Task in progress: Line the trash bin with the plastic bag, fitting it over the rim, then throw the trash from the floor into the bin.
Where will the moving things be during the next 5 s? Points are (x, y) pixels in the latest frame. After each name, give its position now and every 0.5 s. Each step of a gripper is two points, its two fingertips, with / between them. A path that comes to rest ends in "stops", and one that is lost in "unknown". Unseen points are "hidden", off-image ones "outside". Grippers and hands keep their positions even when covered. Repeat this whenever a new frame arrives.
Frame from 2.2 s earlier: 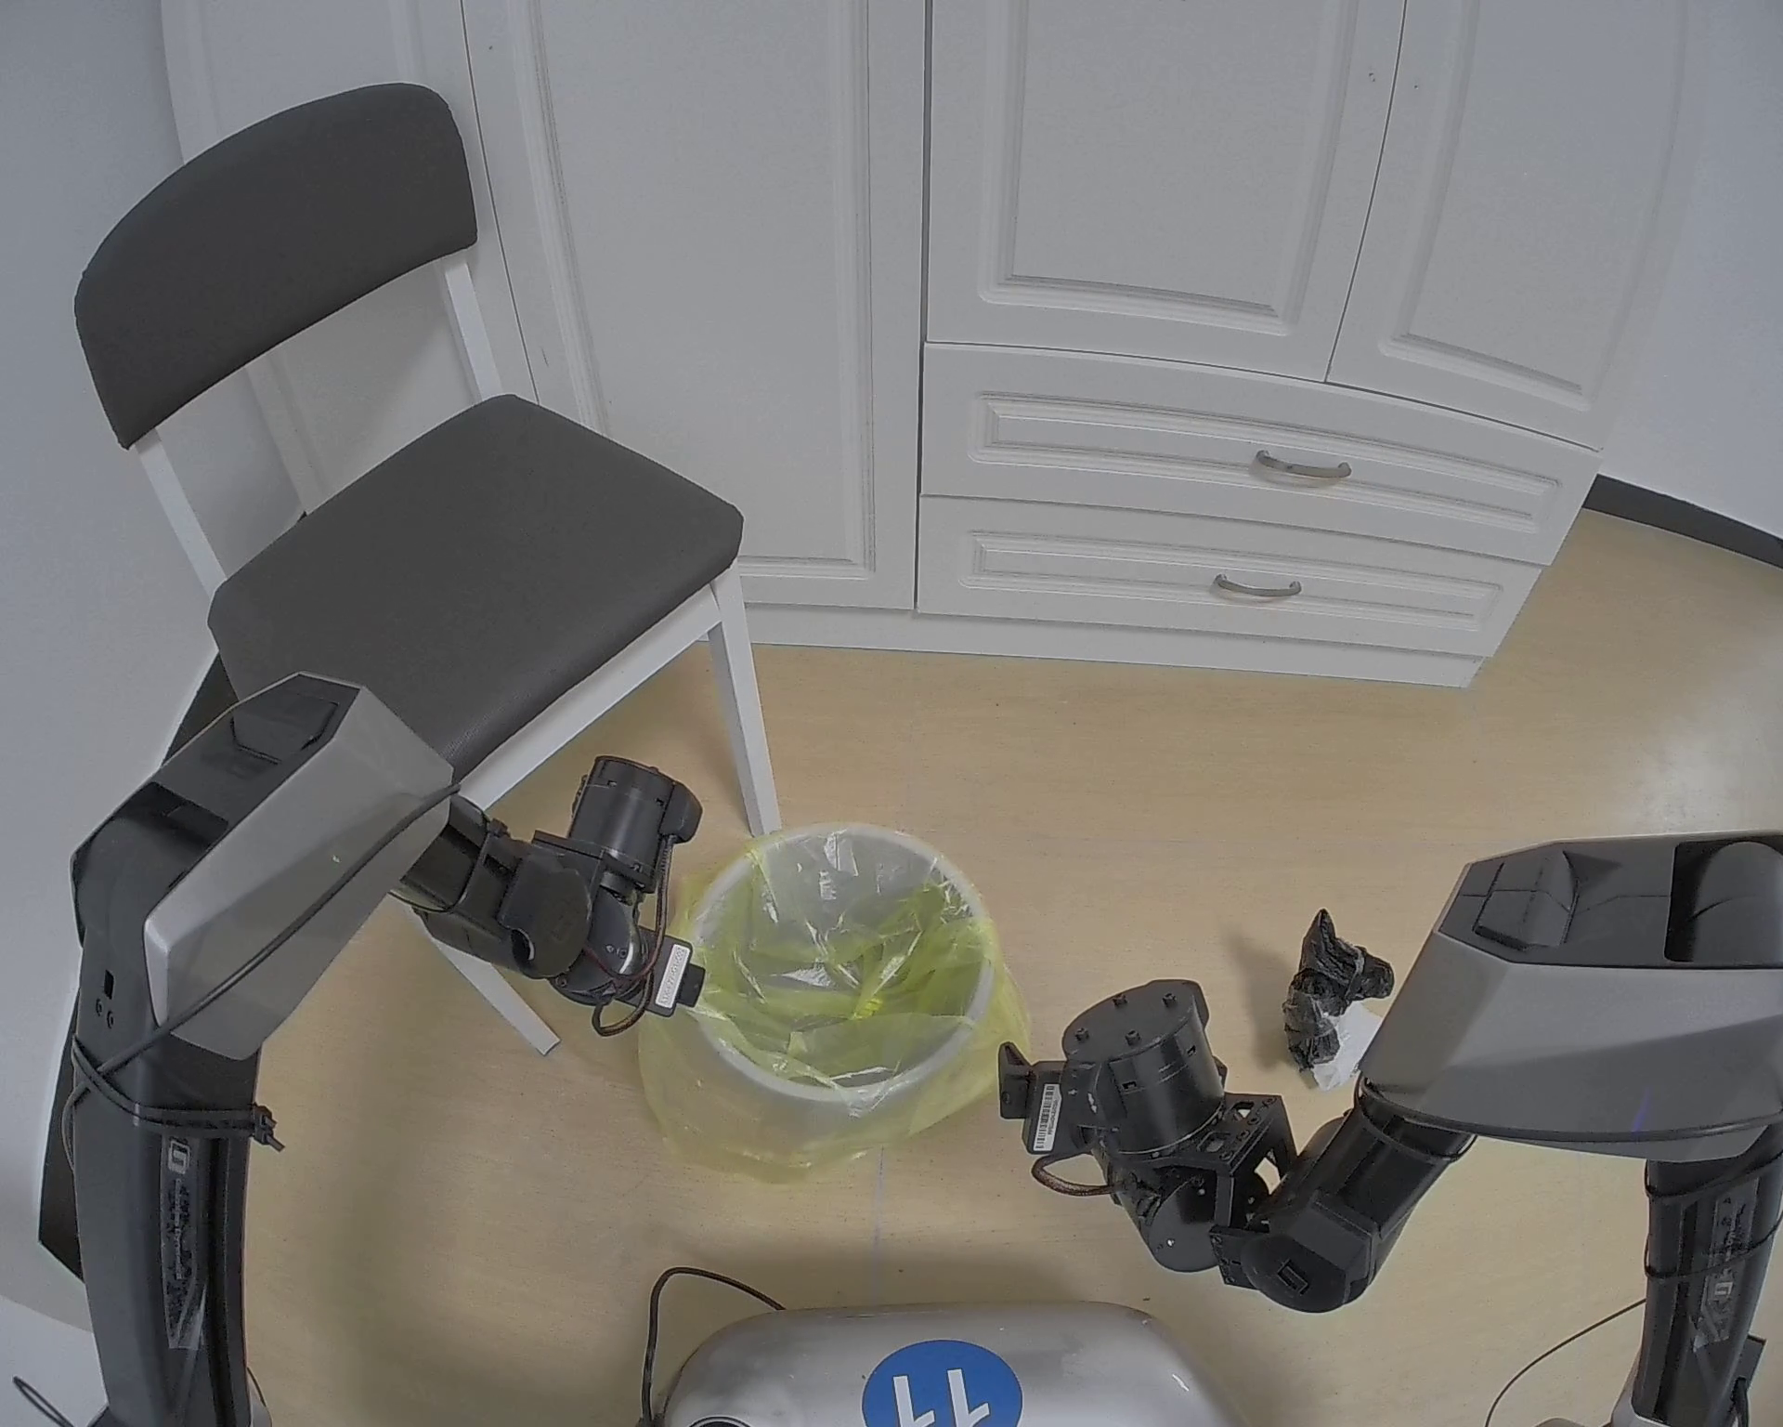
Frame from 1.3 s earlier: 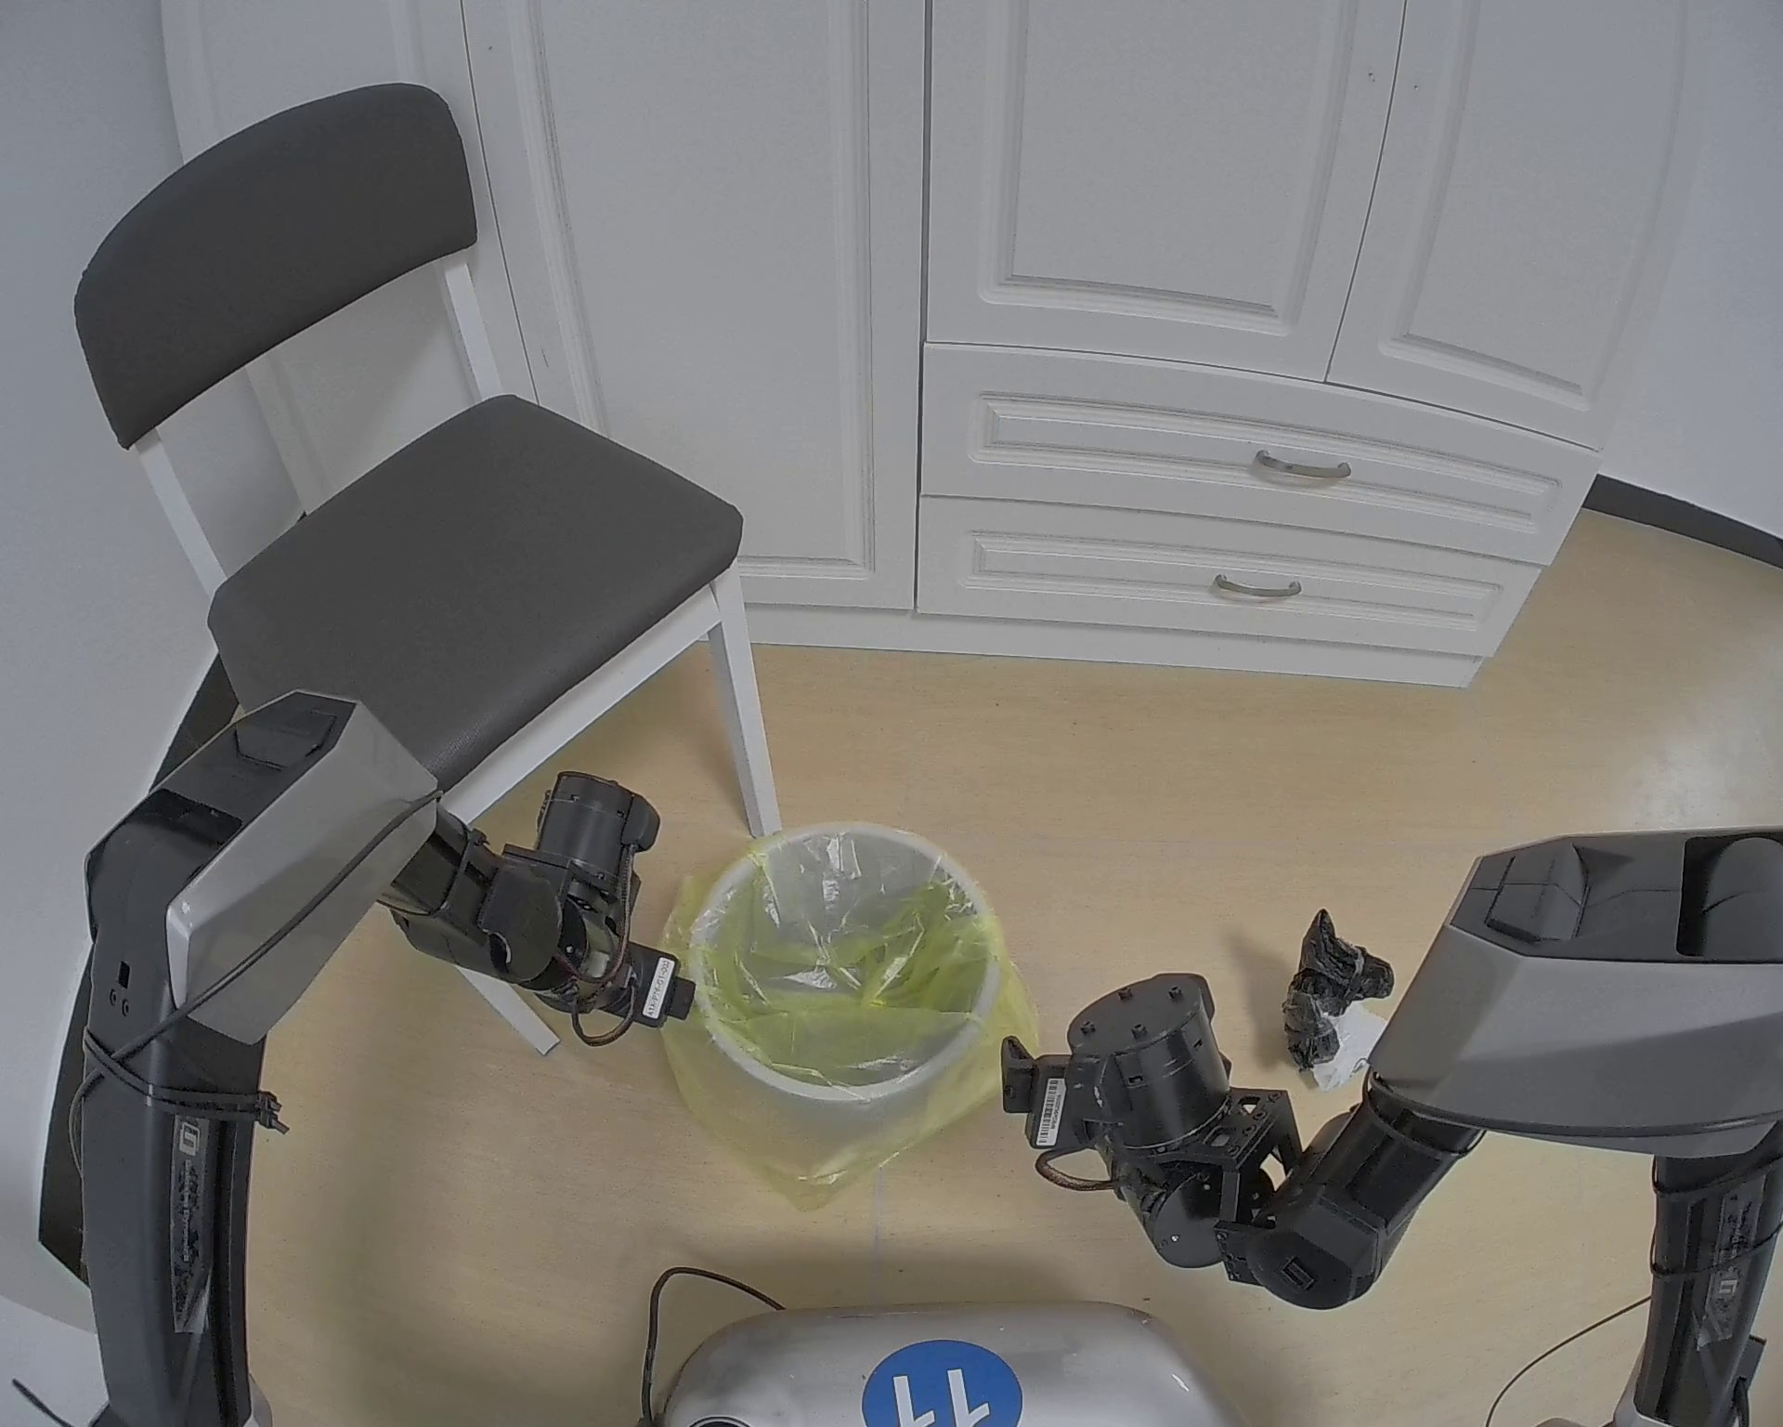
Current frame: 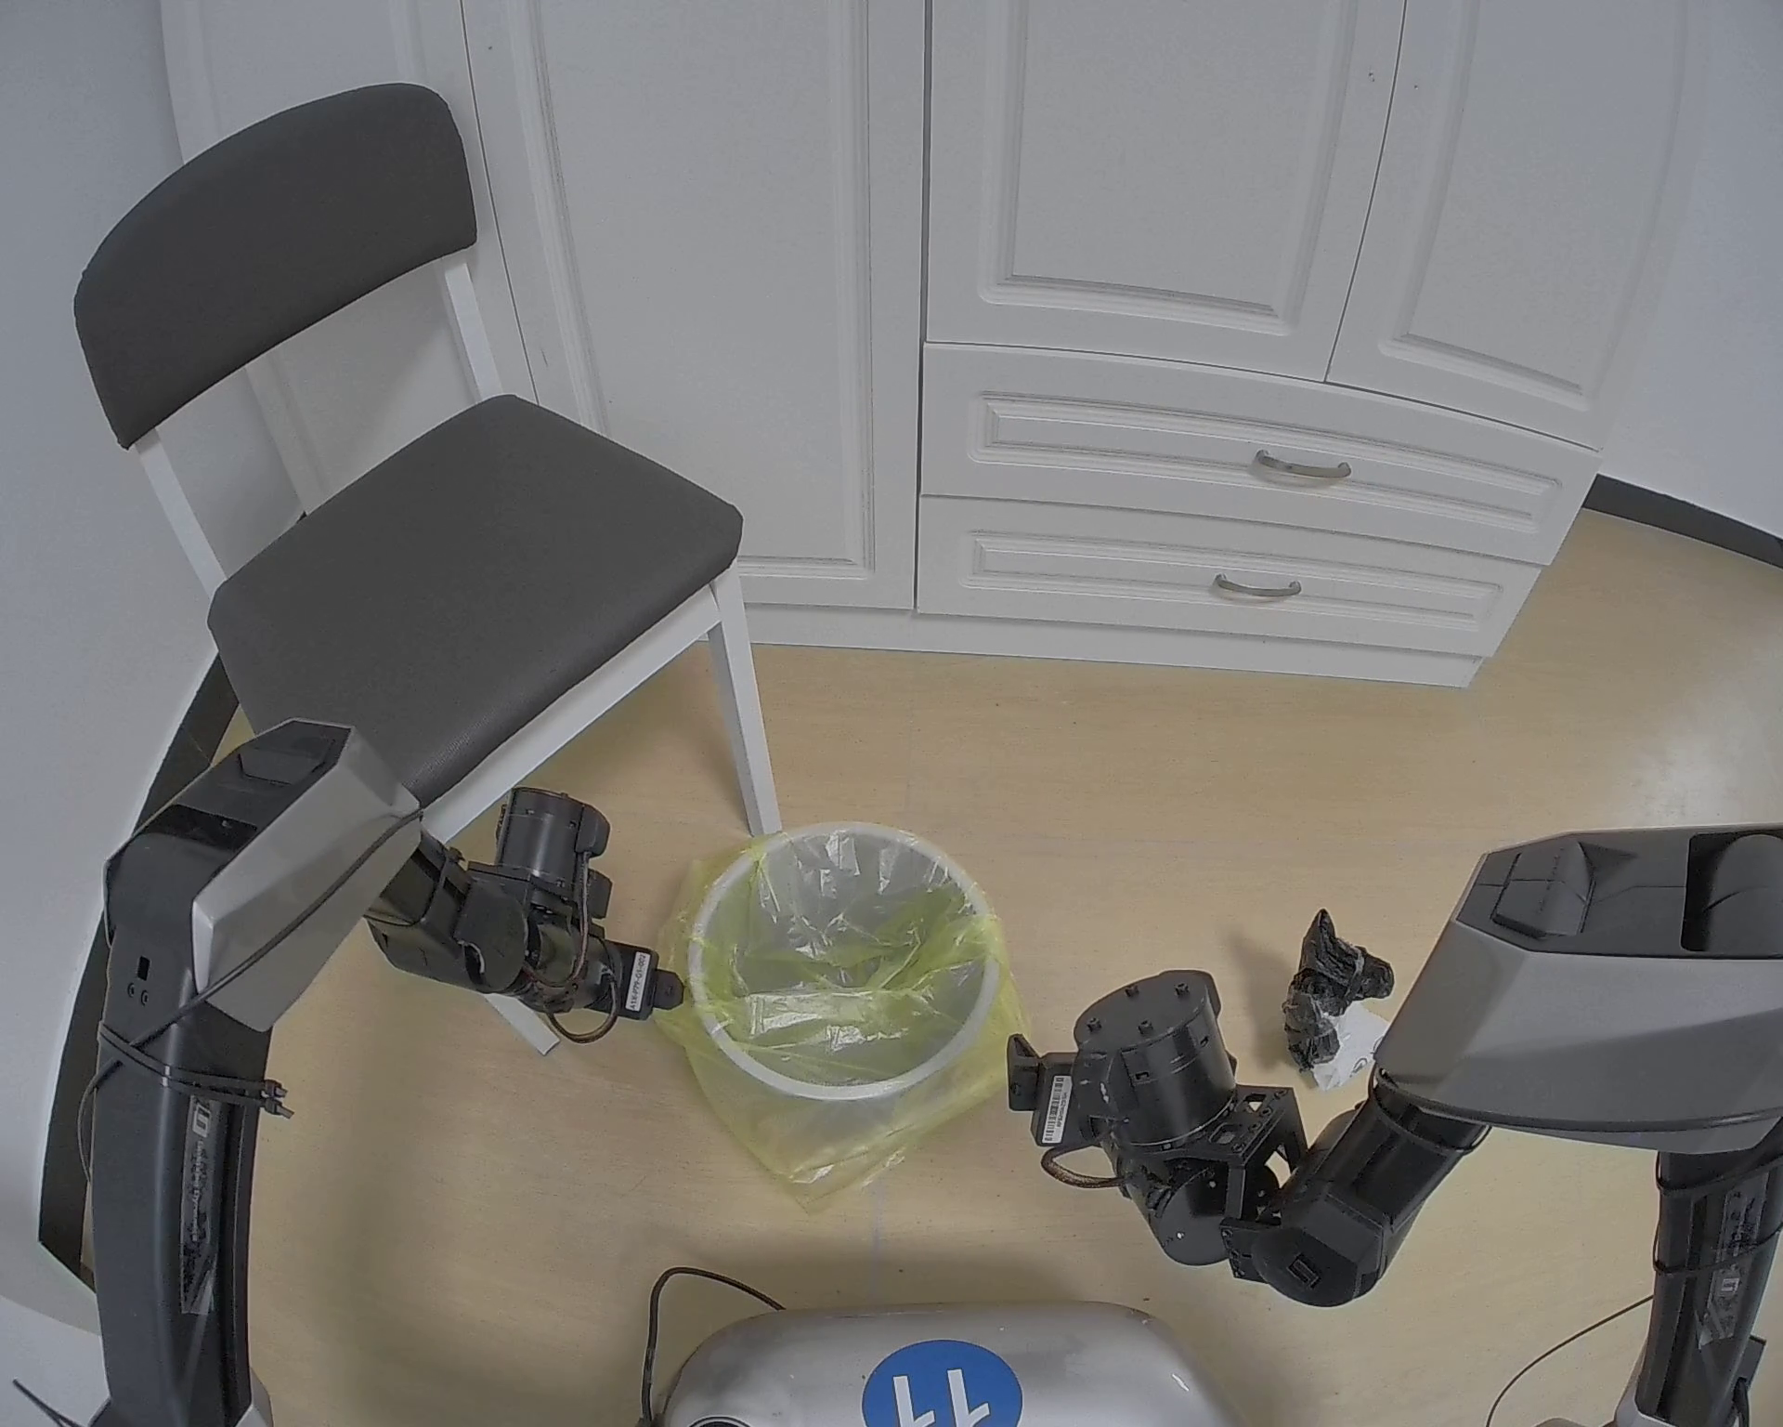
robot's left gripper: (566, 967)/(673, 990) (512, 933)/(616, 968) (542, 972)/(646, 1001) (573, 962)/(679, 978) (513, 945)/(617, 979) (515, 934)/(621, 969) (513, 912)/(620, 947) stops
robot's right gripper: (1024, 1041)/(1167, 1040) (1023, 1046)/(1167, 1044) (1022, 1054)/(1164, 1051) (1019, 1048)/(1161, 1047) (992, 1035)/(1135, 1029) (853, 916)/(994, 888) (812, 977)/(930, 930) (837, 1038)/(947, 973) (857, 1052)/(969, 981) (906, 1018)/(1017, 955) (917, 1029)/(1025, 959)

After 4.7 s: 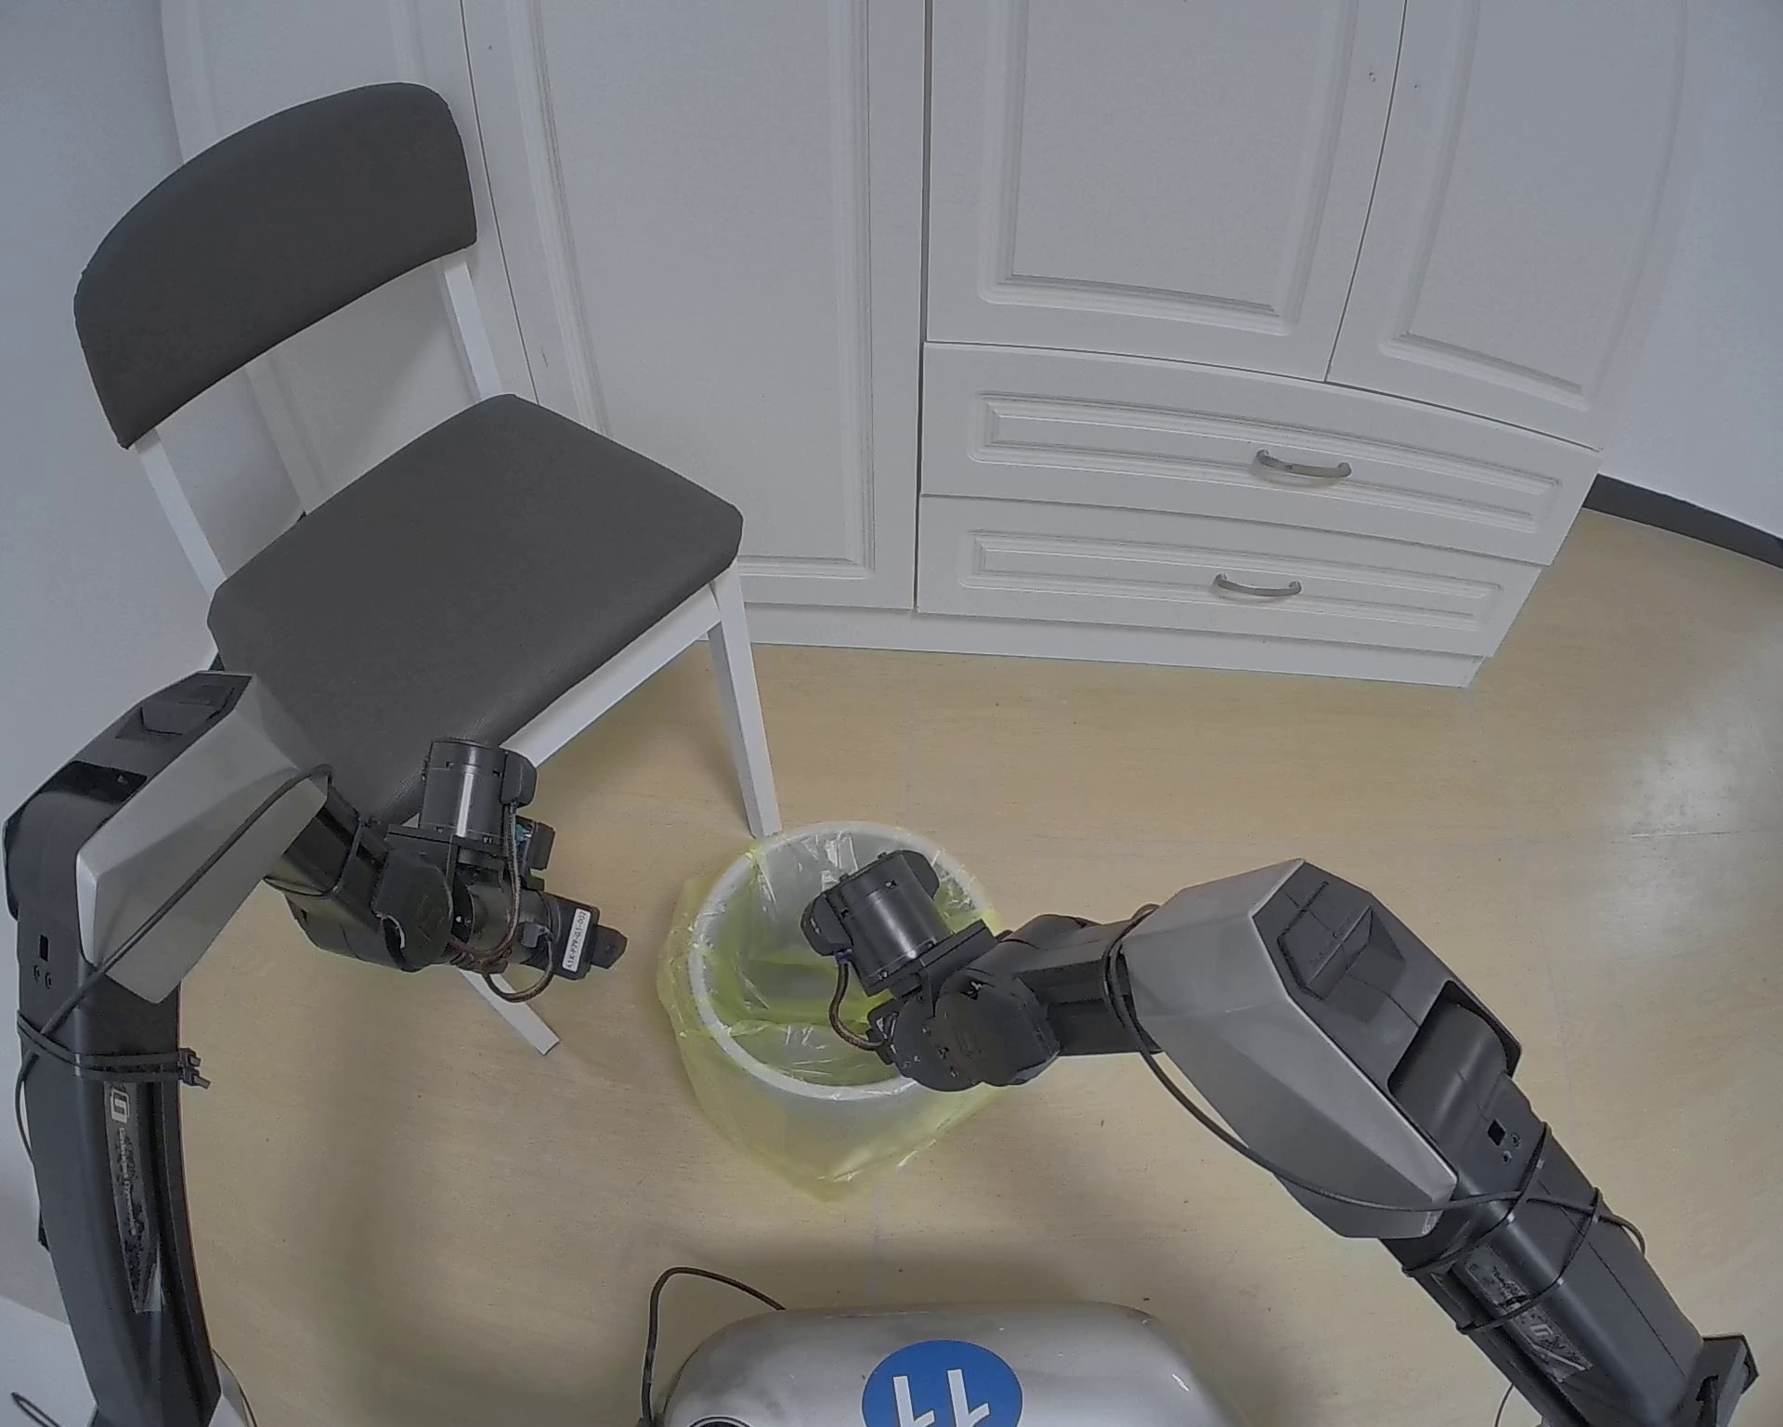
robot's left gripper: (508, 905)/(616, 940) (507, 904)/(616, 939) (515, 902)/(623, 936) (536, 904)/(642, 948) (562, 852)/(669, 911) (645, 701)/(772, 774) (448, 640)/(613, 679) (253, 676)/(398, 679) (274, 562)/(425, 557) (268, 516)/(419, 511) (257, 503)/(408, 497)
robot's right gripper: (910, 1019)/(1020, 953) (934, 1058)/(1038, 981) (897, 1024)/(1014, 953) (914, 967)/(1052, 905) (988, 881)/(1152, 847) (1226, 695)/(1370, 706) (1369, 701)/(1509, 683) (1489, 796)/(1604, 772) (1423, 885)/(1528, 869) (1345, 955)/(1439, 942) (1304, 963)/(1390, 965)

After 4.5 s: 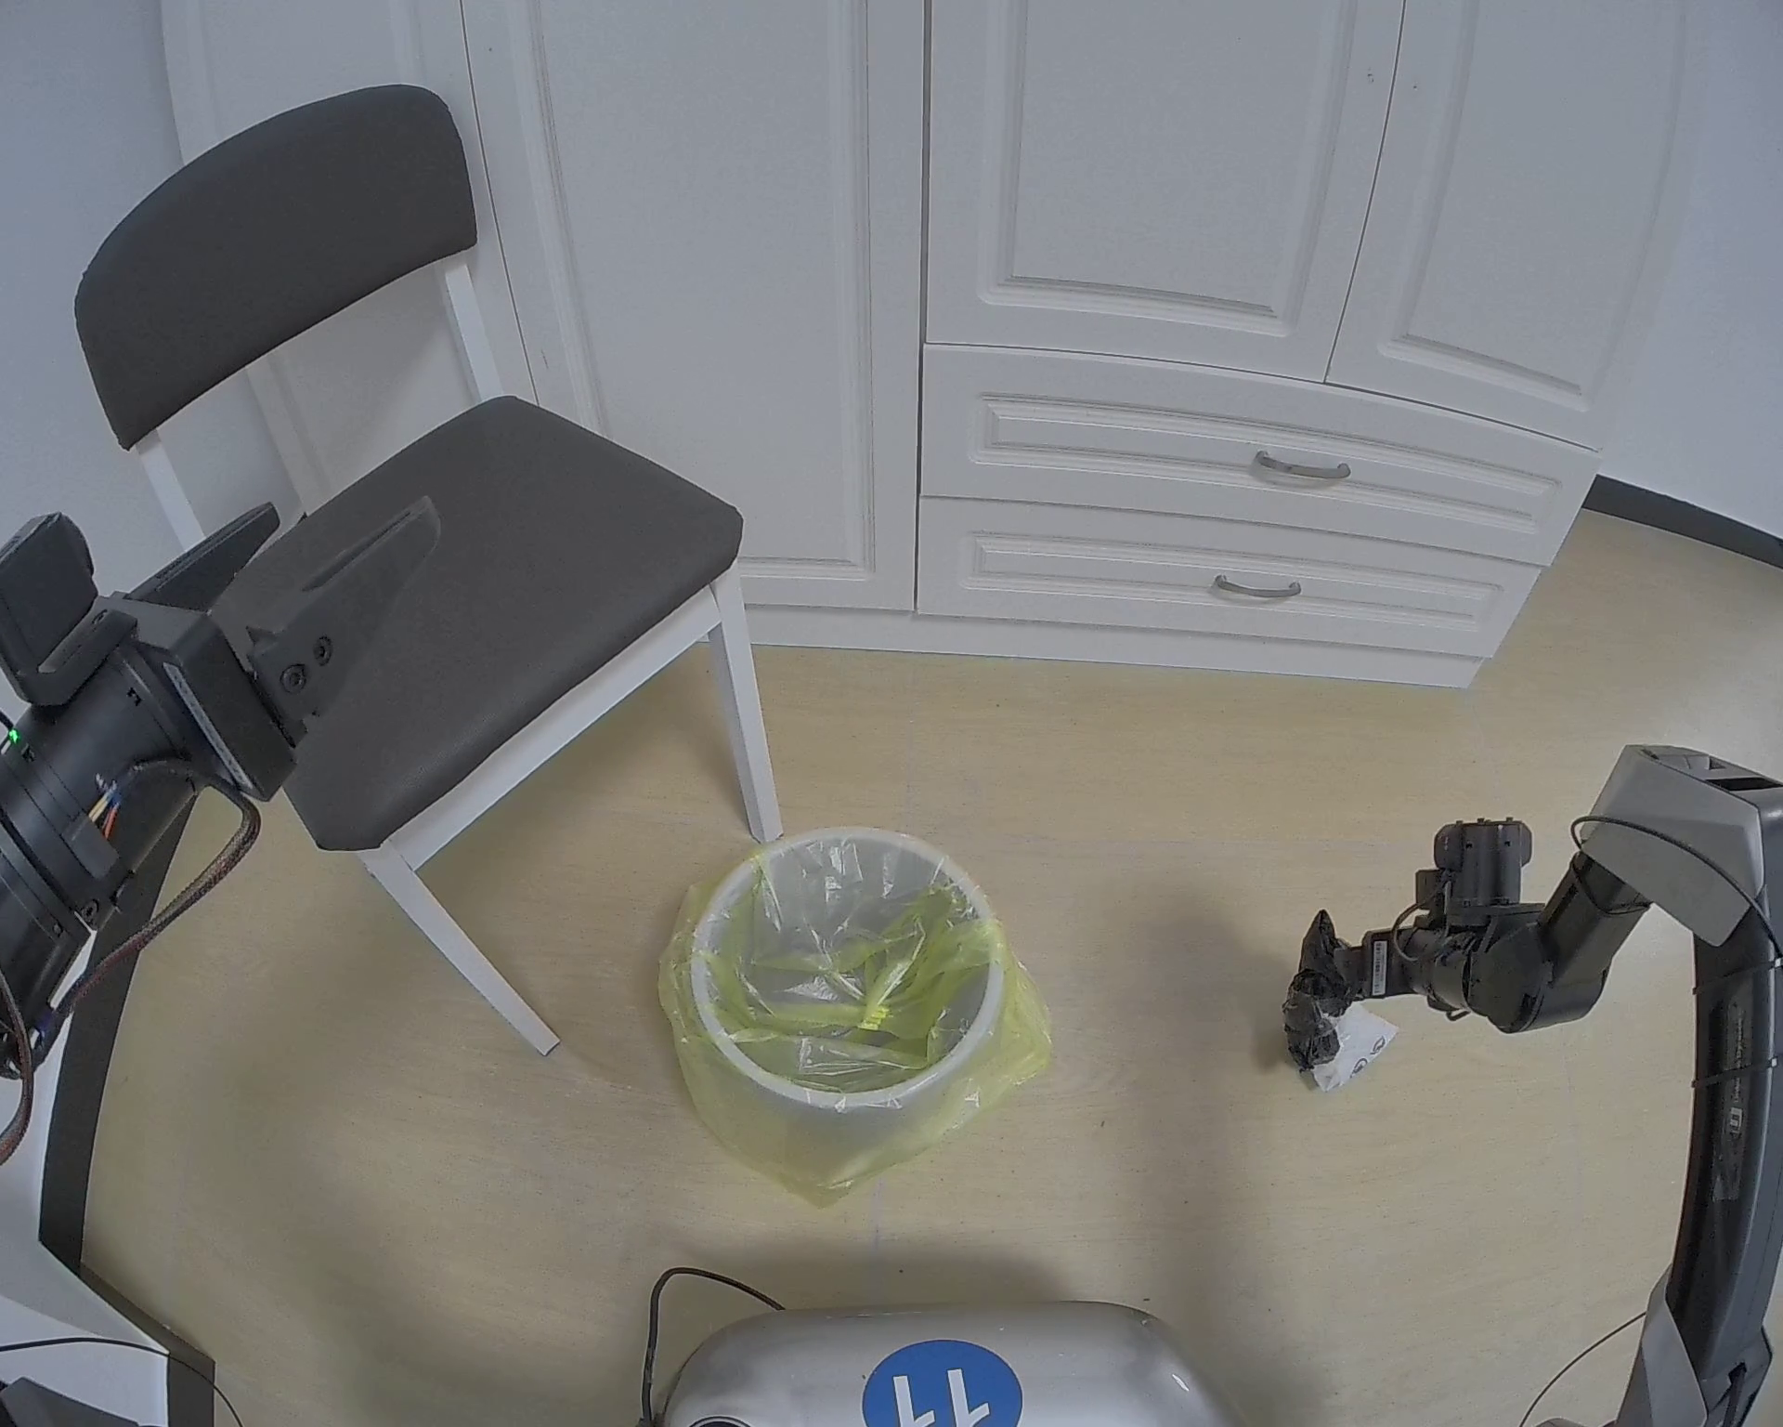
crumpled black and white plastic trash: (1337, 1006) (1337, 1006) (1337, 1006) (1319, 1010) (1313, 1010) (1326, 1001) (1345, 899) (1368, 739) (1387, 663) (1219, 661) (960, 680)
robot's left gripper: (268, 516)/(419, 511) (257, 503)/(408, 497) (248, 495)/(400, 494) (254, 506)/(407, 510) (248, 501)/(401, 504) (250, 502)/(403, 506) (235, 476)/(390, 484) (284, 419)/(448, 430) (54, 617)/(165, 583) (49, 626)/(153, 602) (43, 617)/(163, 602)
robot's right gripper: (1345, 955)/(1439, 942) (1304, 963)/(1390, 965) (1310, 963)/(1394, 969) (1279, 979)/(1363, 991) (1308, 993)/(1328, 996) (1329, 991)/(1333, 991) (1376, 926)/(1381, 926) (1402, 747)/(1408, 745) (1452, 665)/(1459, 663) (1241, 644)/(1248, 646) (978, 615)/(985, 618)

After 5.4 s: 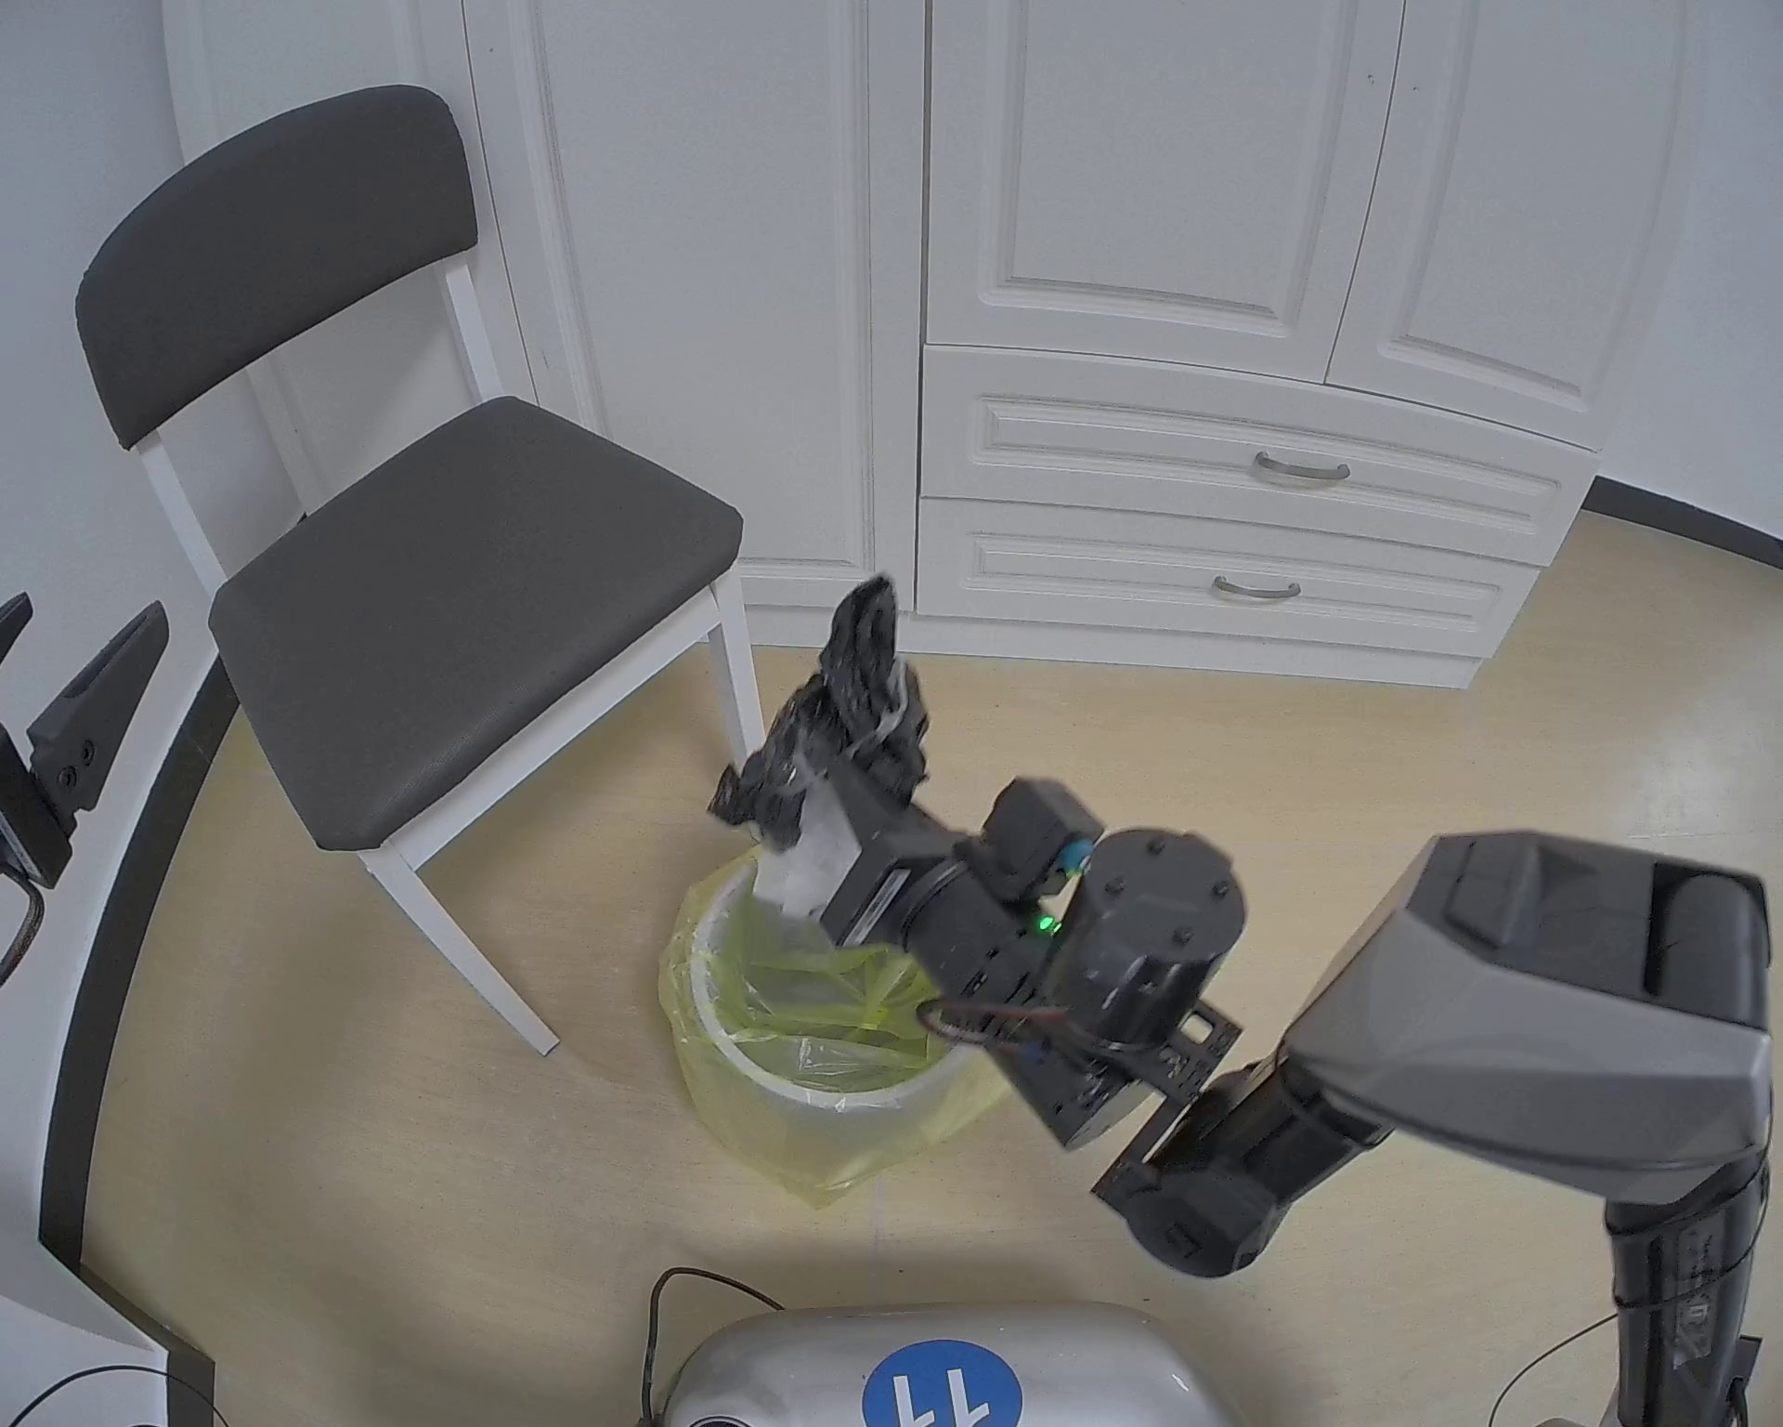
crumpled black and white plastic trash: (830, 758) (797, 870) (844, 864) (841, 892) (838, 920) (843, 927) (867, 880) (850, 923) (843, 942) stops
robot's left gripper: (24, 607)/(151, 614) outside/(116, 604) outside/(124, 623) (6, 624)/(135, 643) (6, 625)/(135, 645) (8, 628)/(137, 651) (9, 631)/(140, 659) (6, 629)/(136, 657) (4, 628)/(134, 656) (2, 628)/(134, 662) (11, 642)/(147, 686)
robot's right gripper: (841, 769)/(848, 769) (809, 879)/(815, 879) (852, 873)/(858, 873) (828, 954)/(834, 954) (821, 994)/(828, 993) (859, 940)/(865, 939) (876, 870)/(882, 871) (869, 926)/(875, 926) (851, 966)/(857, 966) (838, 963)/(844, 963) (855, 970)/(861, 969)

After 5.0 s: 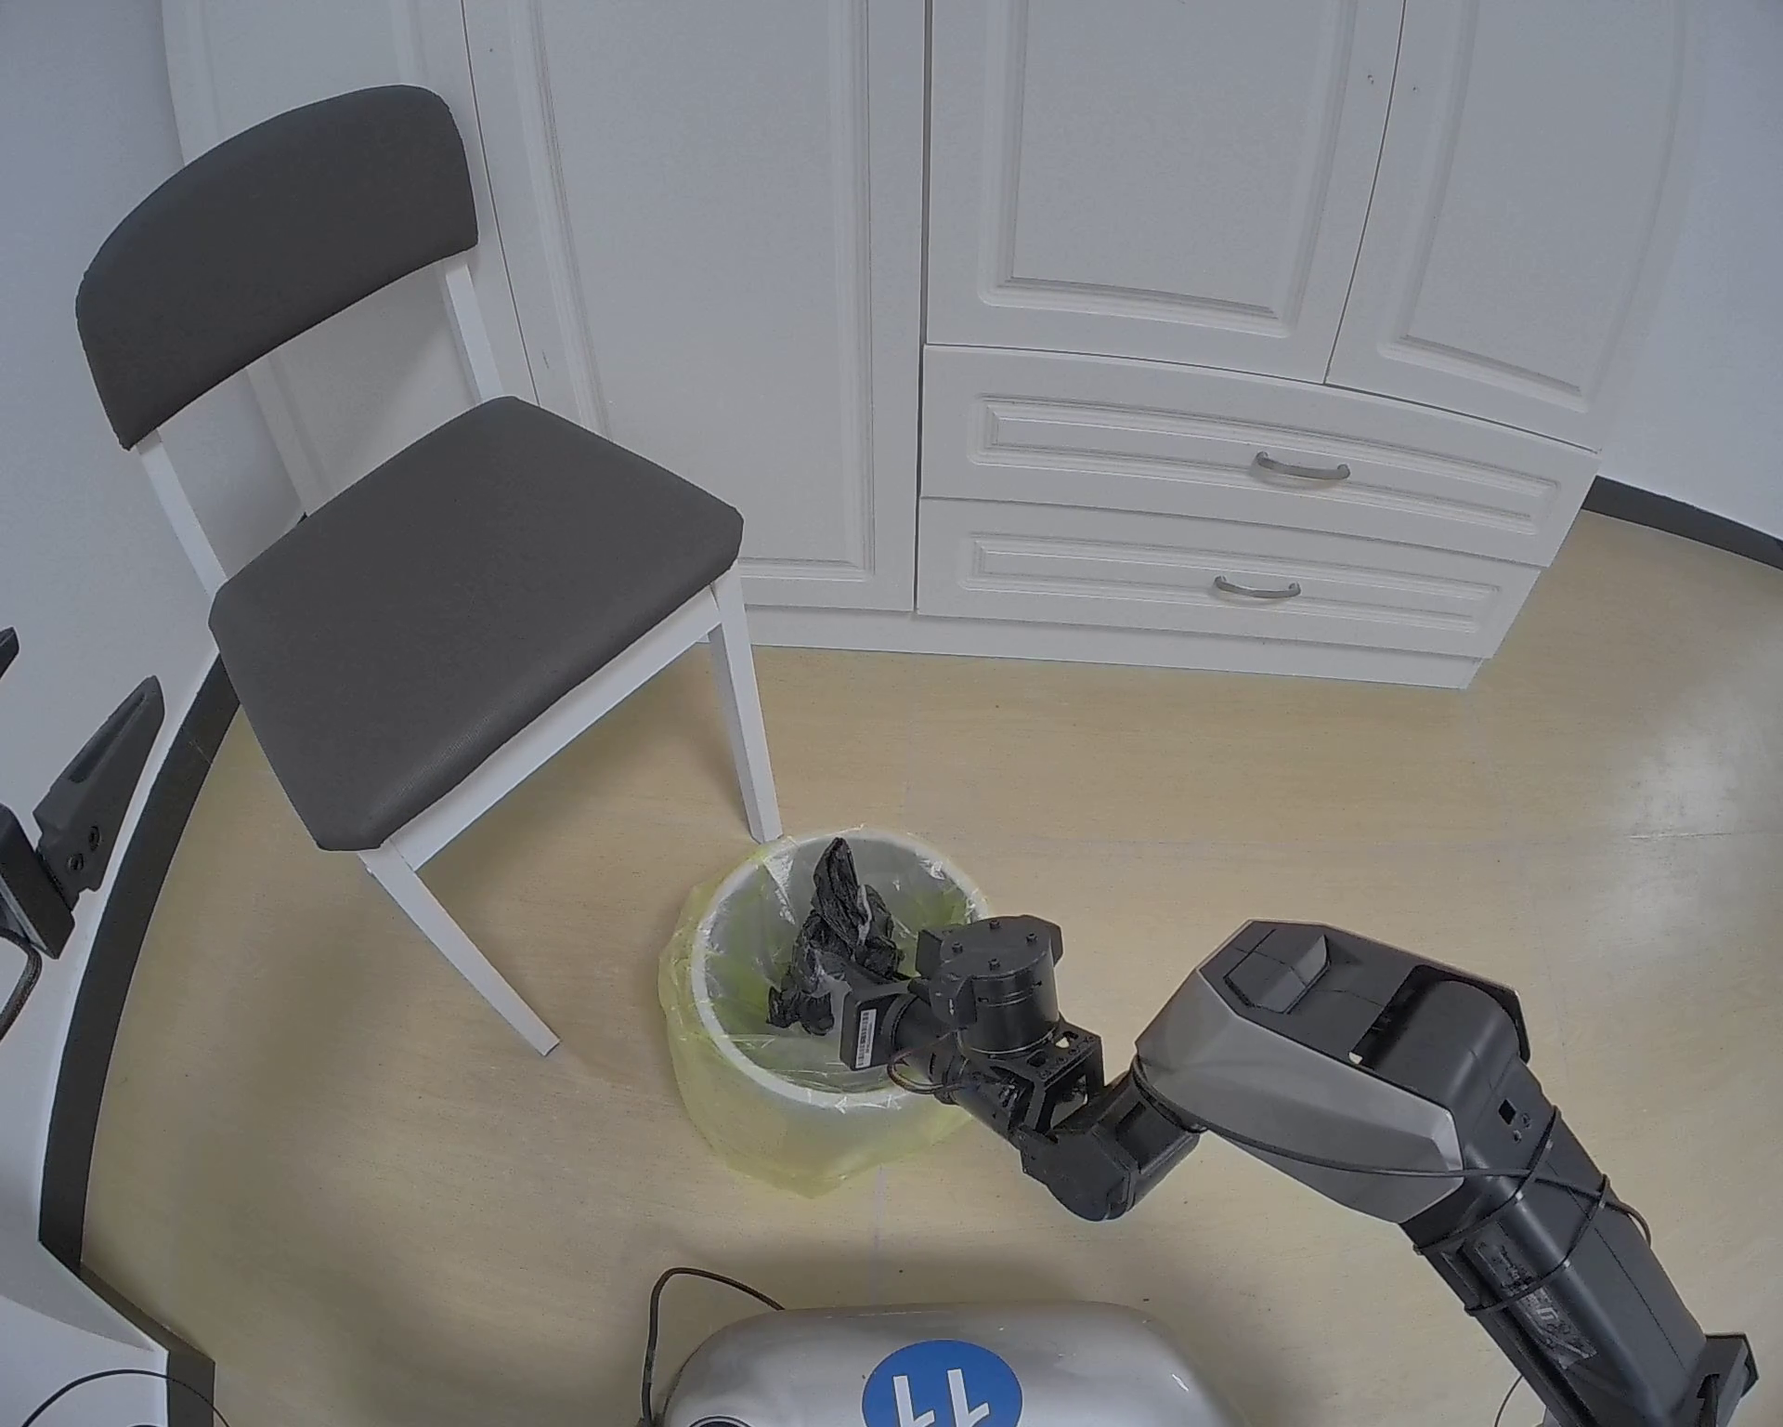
robot's left gripper: (11, 642)/(147, 686) (9, 643)/(146, 687) (10, 644)/(146, 689) (12, 649)/(150, 698) (13, 651)/(150, 701) (16, 657)/(154, 712) (20, 670)/(160, 729) (54, 710)/(203, 796) (32, 712)/(187, 830) outside/(120, 808) outside/(24, 744)
robot's right gripper: (855, 970)/(861, 969) (864, 992)/(869, 991) (855, 946)/(860, 945) (839, 966)/(884, 958) (804, 969)/(917, 950) (796, 928)/(914, 907) (829, 854)/(959, 825) (1157, 763)/(1291, 732) (1502, 739)/(1610, 758) (1667, 713)/(1767, 749) outside

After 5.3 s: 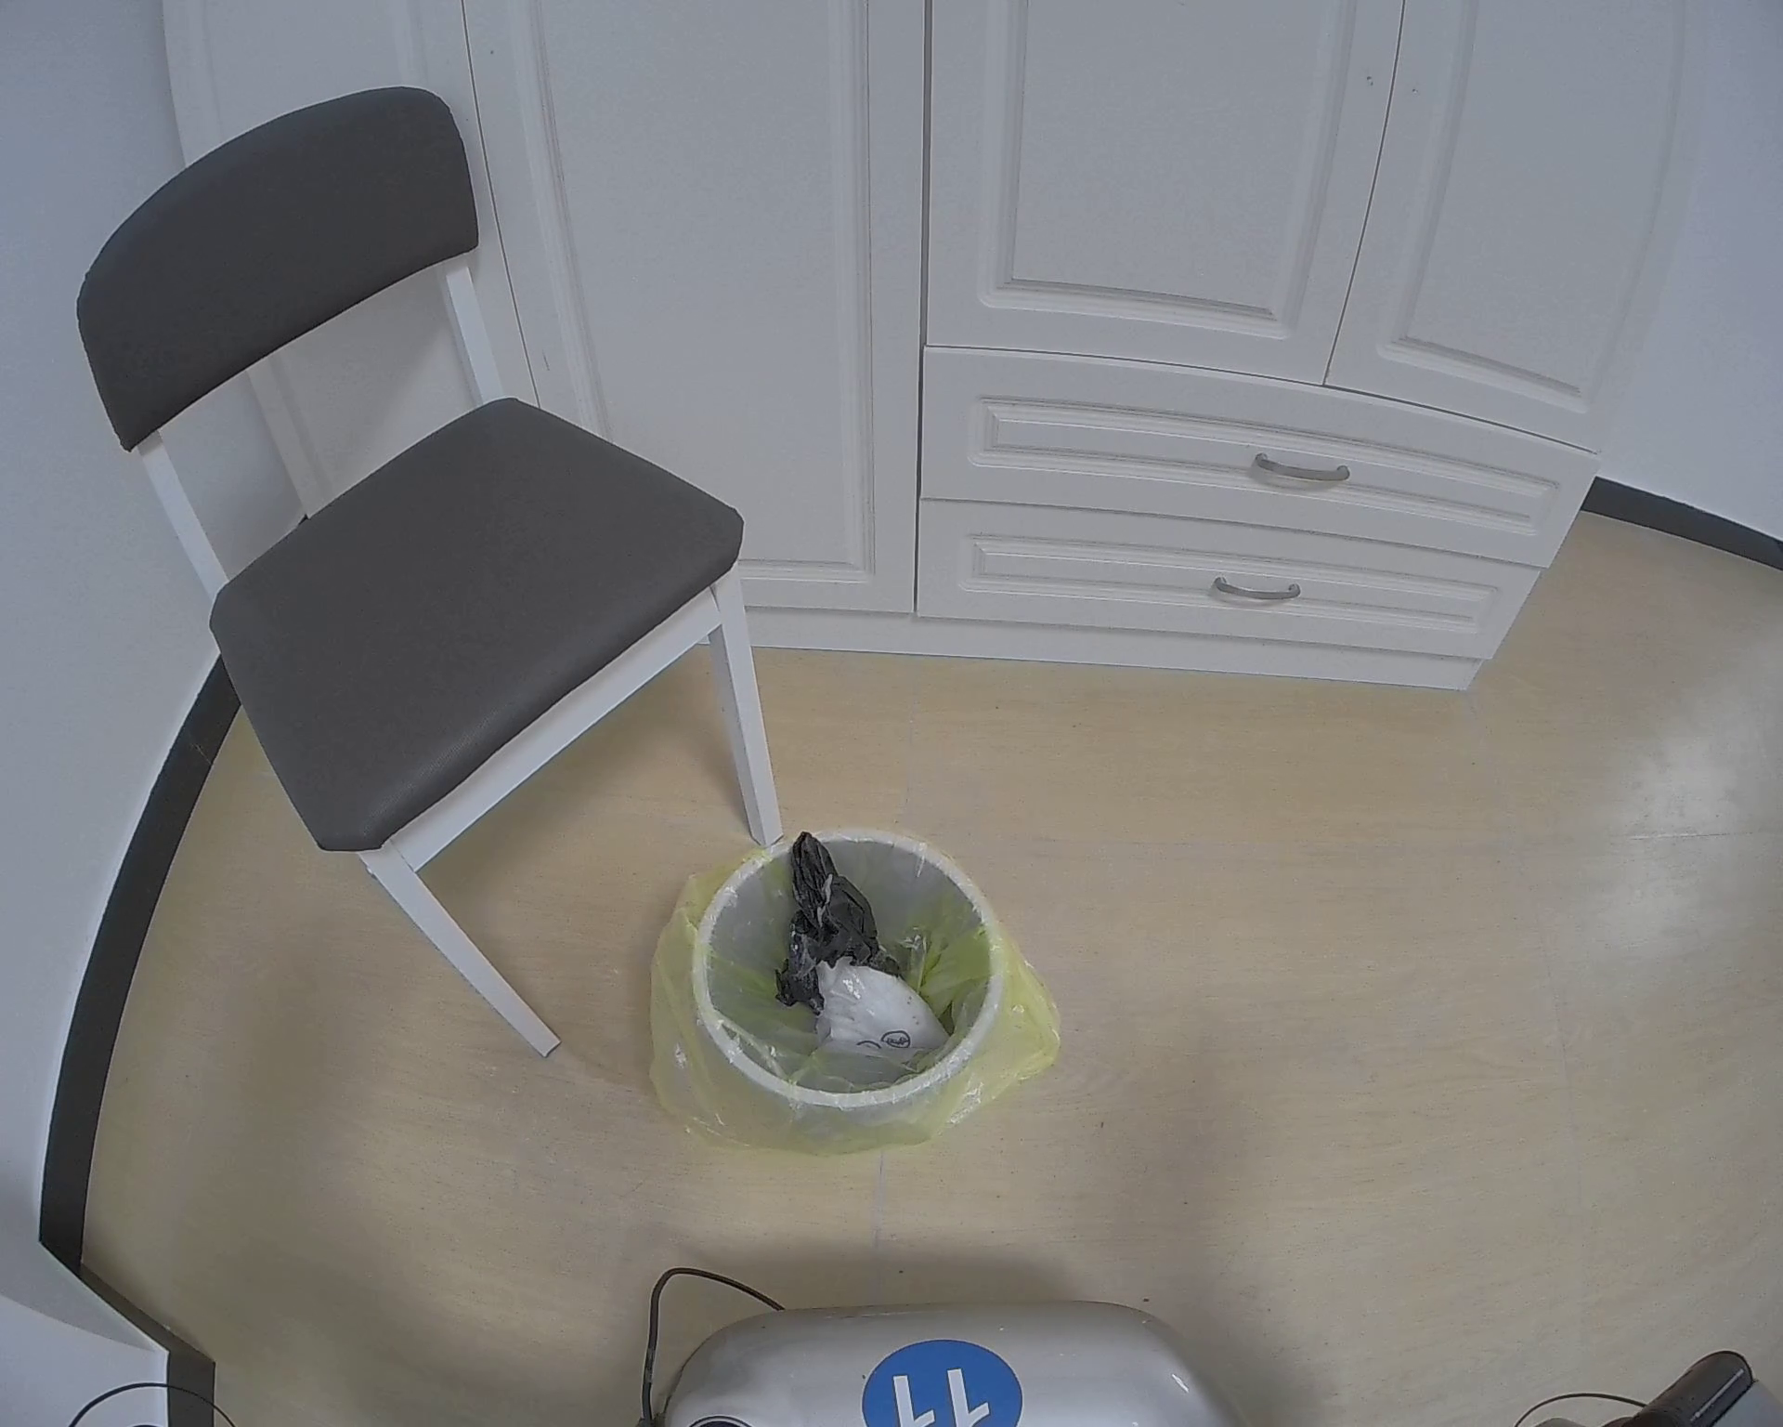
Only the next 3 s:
robot's left gripper: outside outside outside outside/(104, 1185) (47, 1183)/(166, 1229) (85, 1198)/(215, 1269) (82, 1195)/(213, 1267)
robot's right gripper: outside outside outside outside (1750, 1129)/outside (1711, 1163)/outside (1695, 1177)/outside

